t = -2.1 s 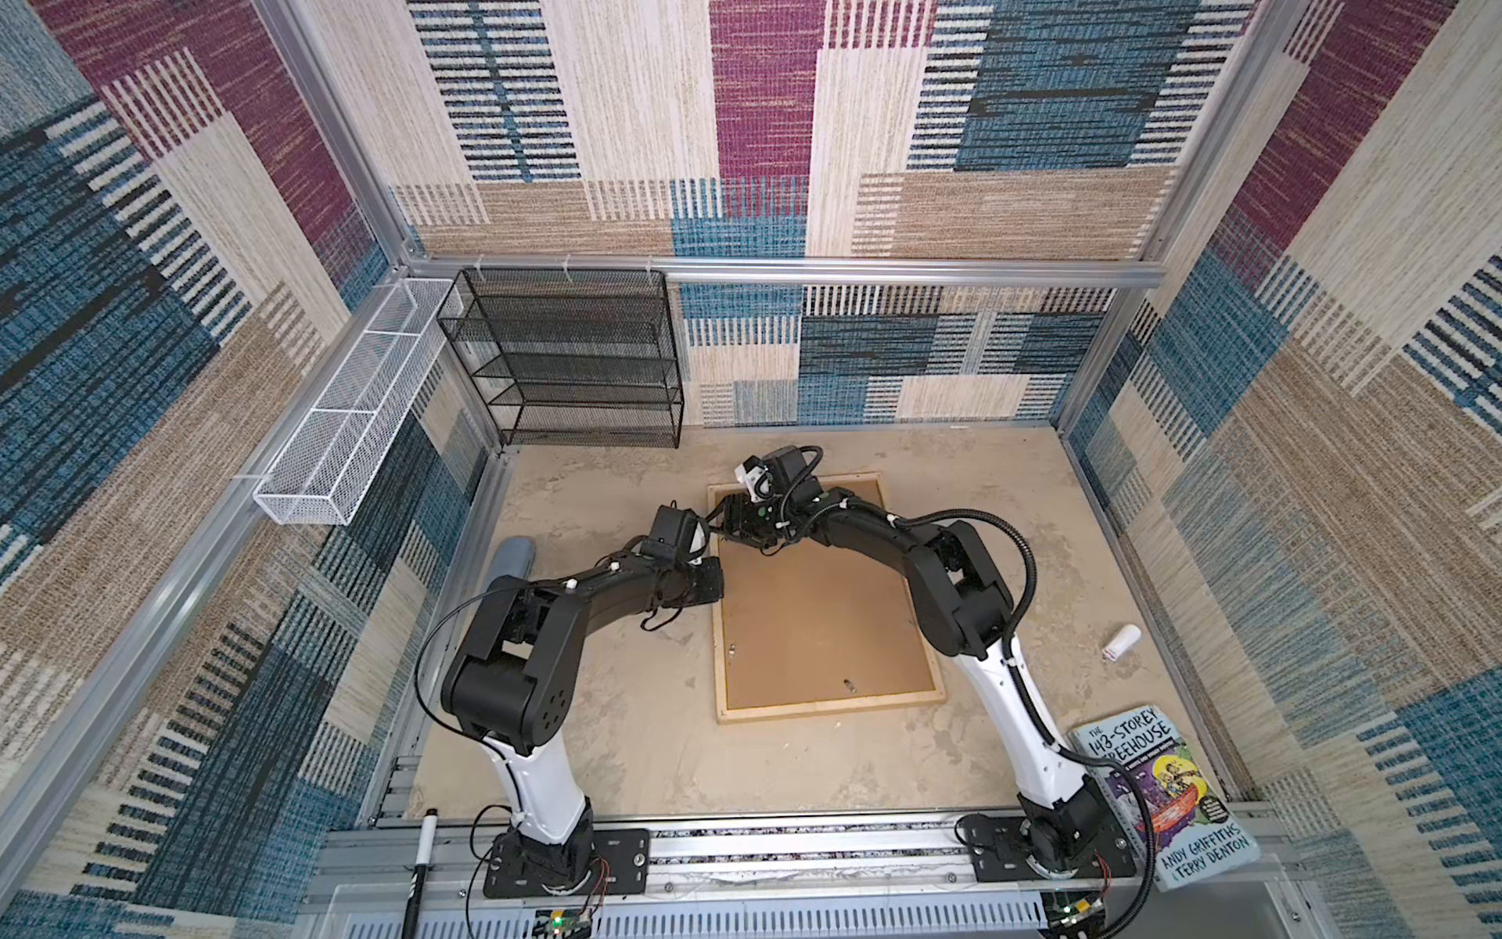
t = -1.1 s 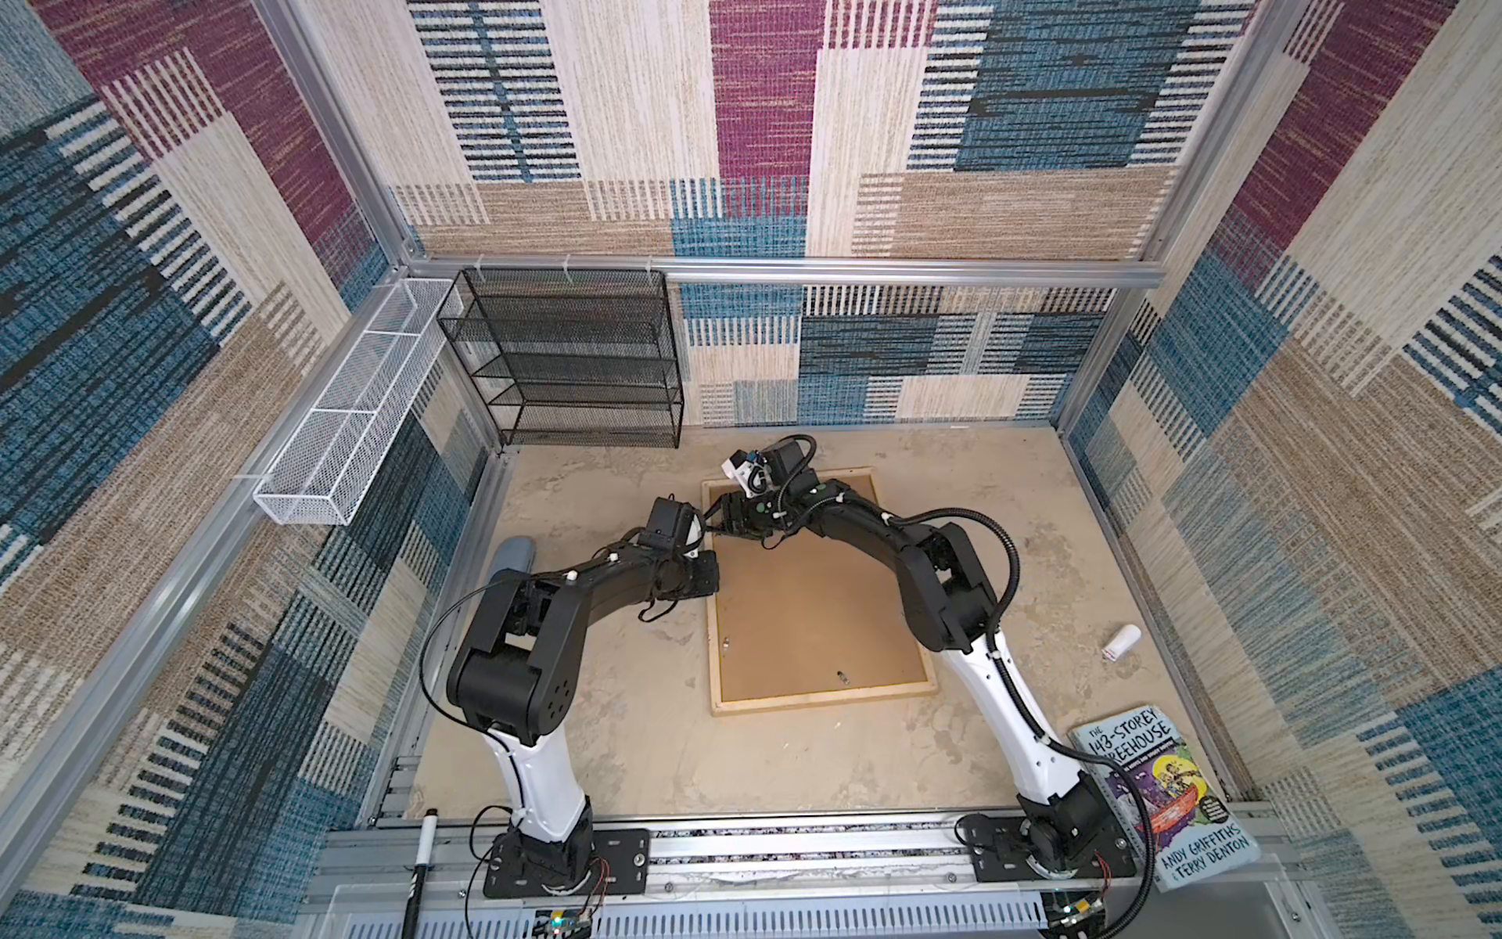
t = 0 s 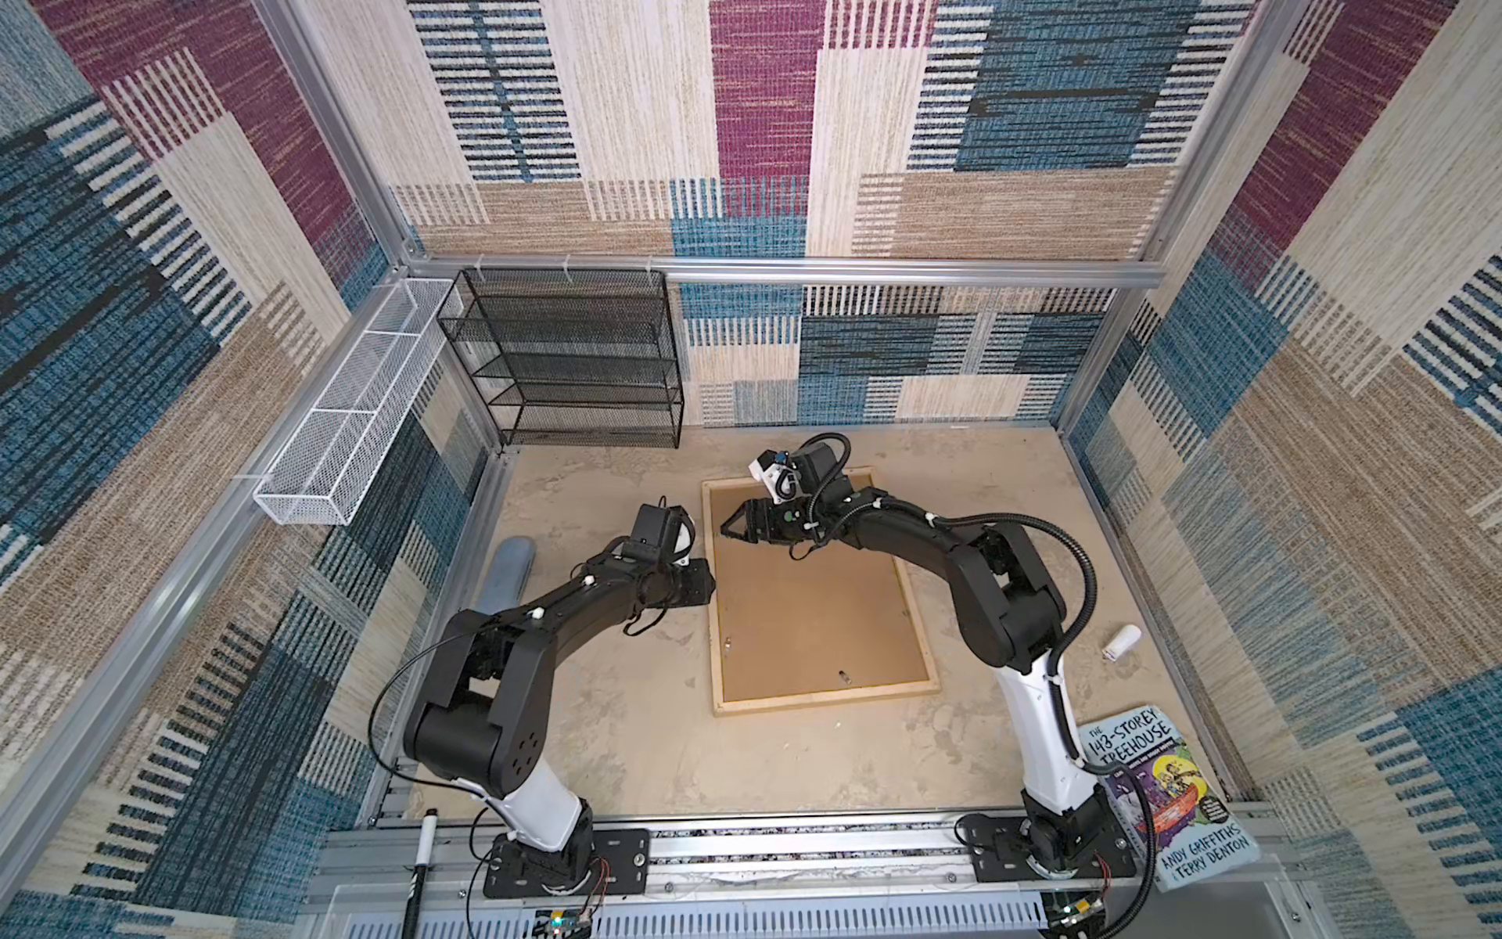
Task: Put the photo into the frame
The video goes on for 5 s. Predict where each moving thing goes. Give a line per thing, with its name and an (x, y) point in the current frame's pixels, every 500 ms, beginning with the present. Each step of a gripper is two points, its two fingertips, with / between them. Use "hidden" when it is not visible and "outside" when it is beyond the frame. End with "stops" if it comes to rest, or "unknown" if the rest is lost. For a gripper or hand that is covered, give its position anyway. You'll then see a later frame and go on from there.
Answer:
robot's left gripper: (694, 587)/(714, 585) (705, 645)/(723, 643) (710, 661)/(721, 661) stops
robot's right gripper: (723, 529)/(747, 531) (756, 594)/(772, 593) (748, 634)/(757, 634) (738, 643)/(747, 643) (732, 641)/(743, 642) (723, 633)/(734, 634) (713, 629)/(721, 634) (720, 621)/(729, 625) stops

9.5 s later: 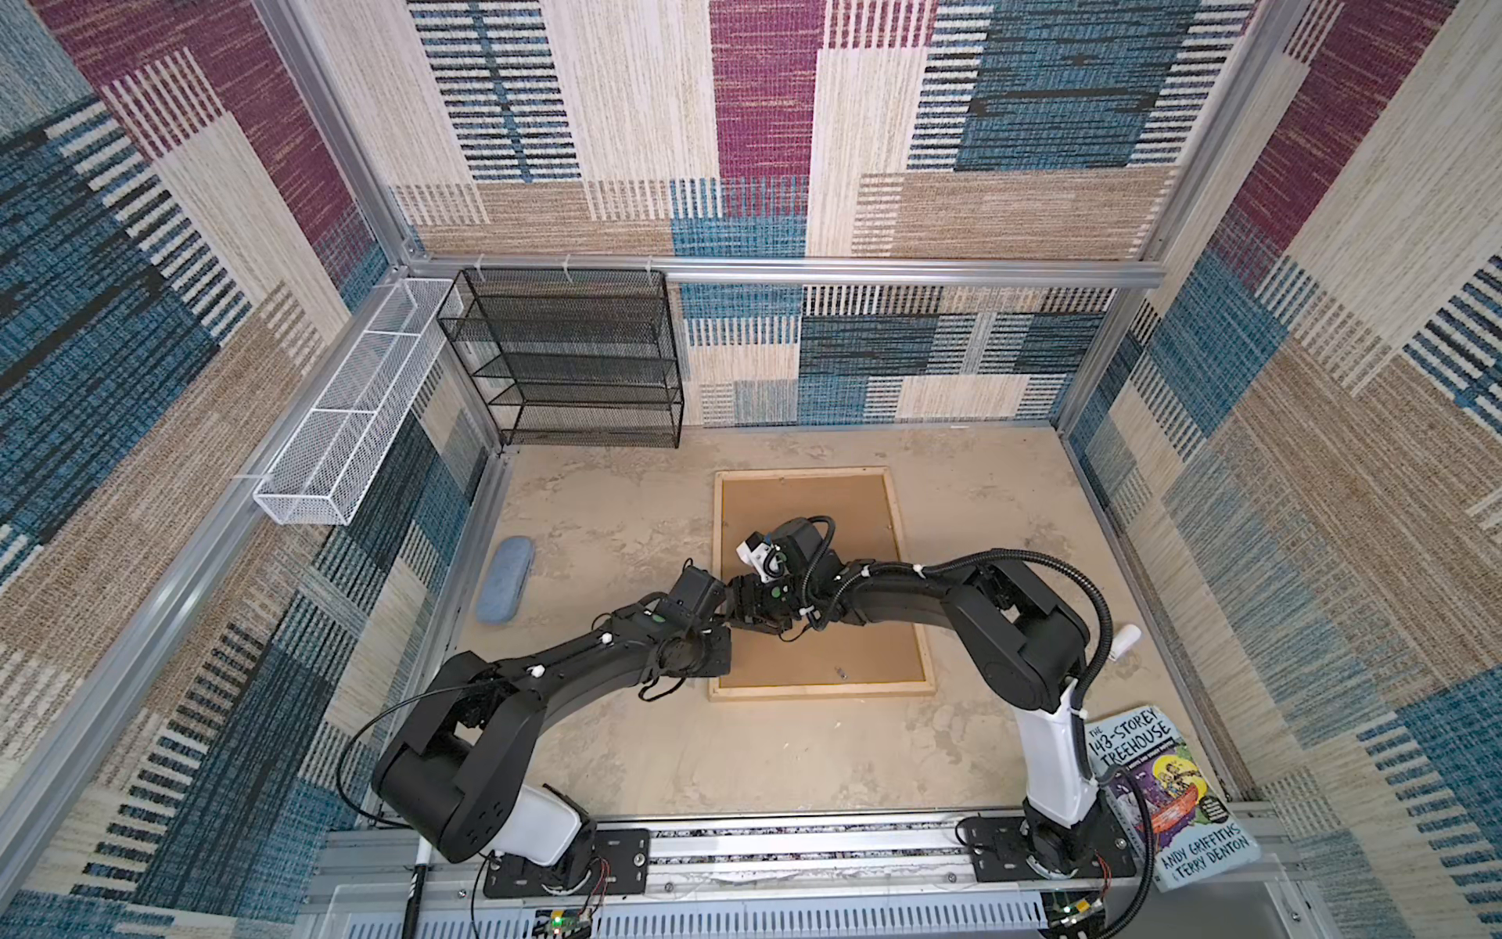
robot's right gripper: (707, 615)/(731, 623) (706, 616)/(729, 626) (703, 616)/(726, 627) (702, 615)/(723, 627) (700, 613)/(721, 626) (702, 614)/(722, 627) (703, 613)/(723, 626) (701, 613)/(721, 626) (695, 611)/(715, 624) (726, 584)/(748, 594) (796, 466)/(838, 465)

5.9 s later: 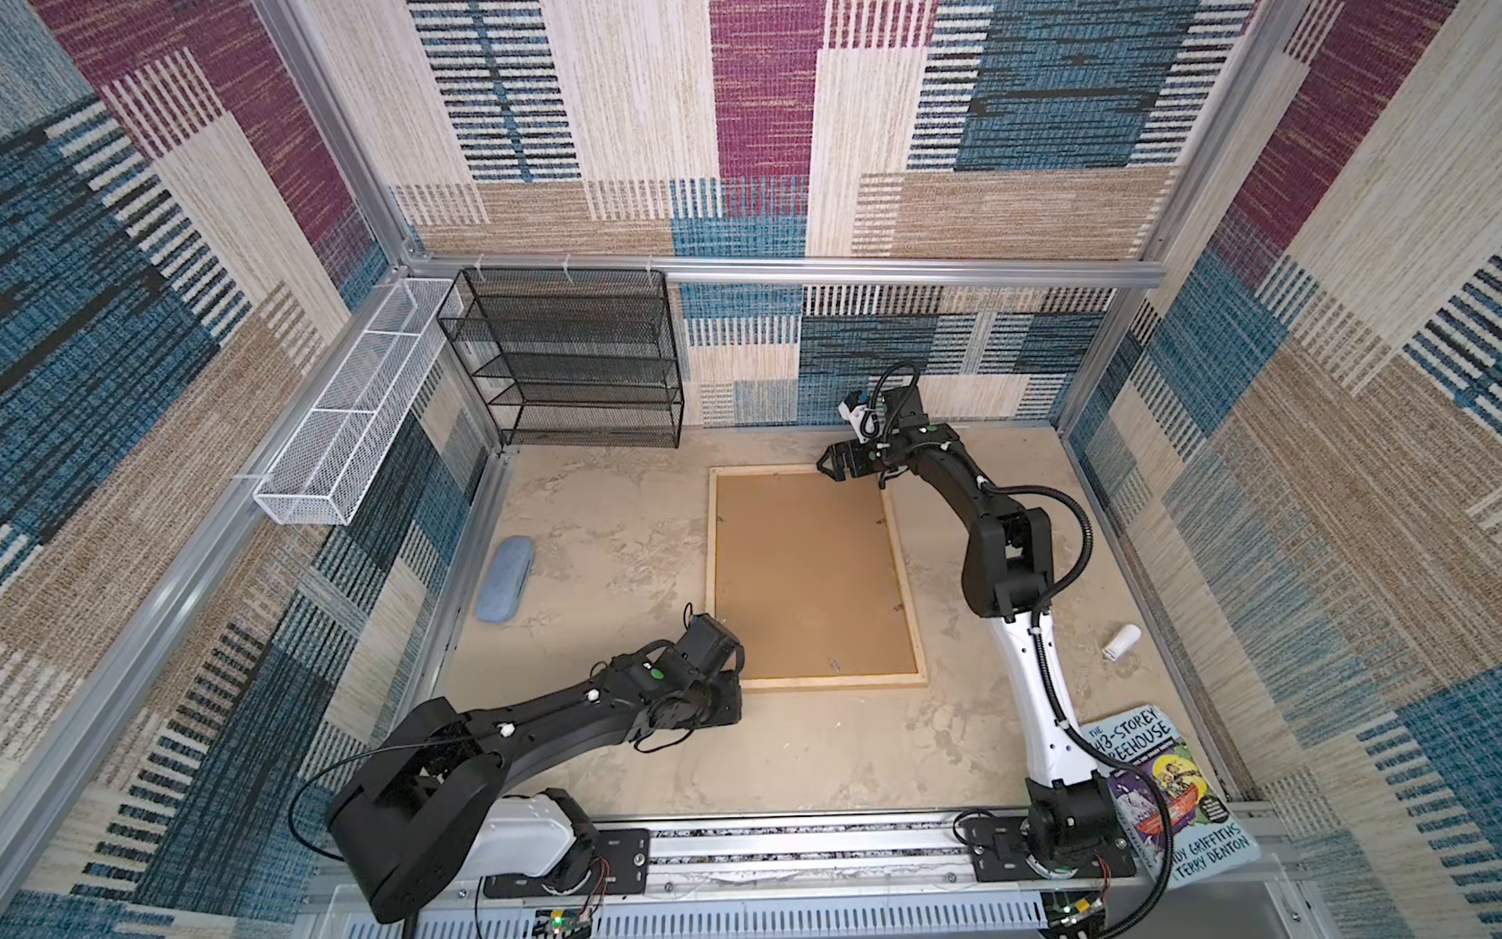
wooden picture frame: (805, 573) (805, 575) (791, 570) (807, 545) (829, 559) stops
robot's left gripper: (719, 706)/(737, 703) (687, 692)/(705, 686) (667, 644)/(685, 638) (679, 595)/(693, 591) (692, 588)/(708, 584) (707, 591)/(716, 589) stops
robot's right gripper: (819, 464)/(854, 455) (843, 478)/(877, 464) (882, 521)/(918, 517) (909, 571)/(948, 576) (917, 564)/(959, 576) (824, 554)/(858, 557) (750, 568)/(773, 572) (724, 573)/(745, 580) (709, 558)/(727, 565) stops

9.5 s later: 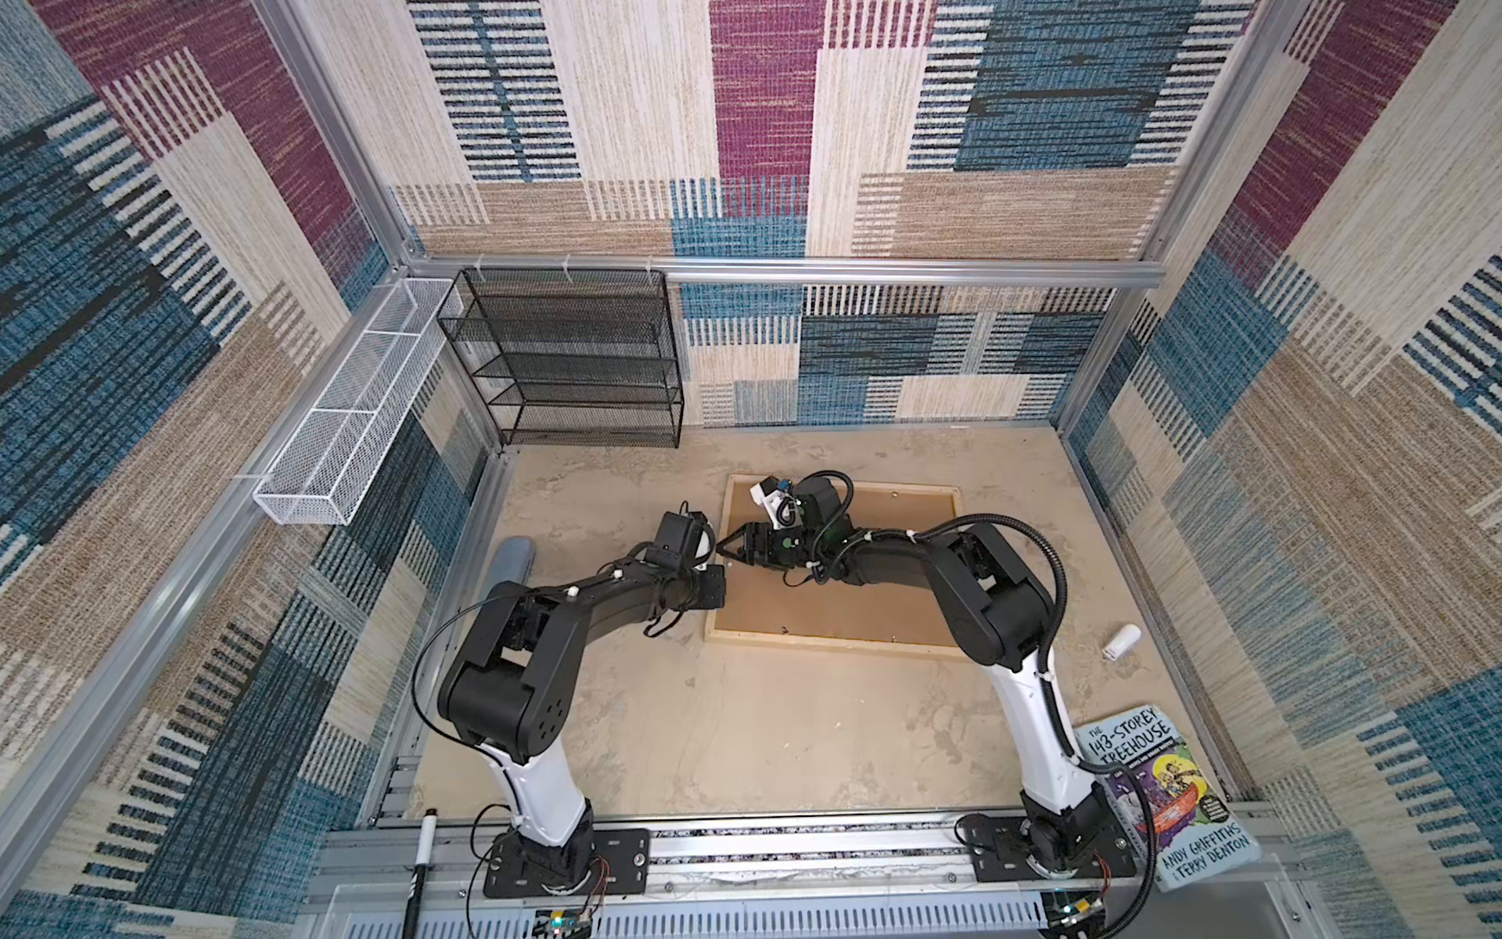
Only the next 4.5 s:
robot's right gripper: (719, 548)/(740, 552) (711, 554)/(729, 555) (717, 557)/(736, 557) (715, 558)/(733, 556) (707, 565)/(725, 560) (712, 564)/(730, 560) (706, 573)/(722, 567) (707, 576)/(721, 569) (704, 579)/(718, 571) (715, 566)/(729, 562)

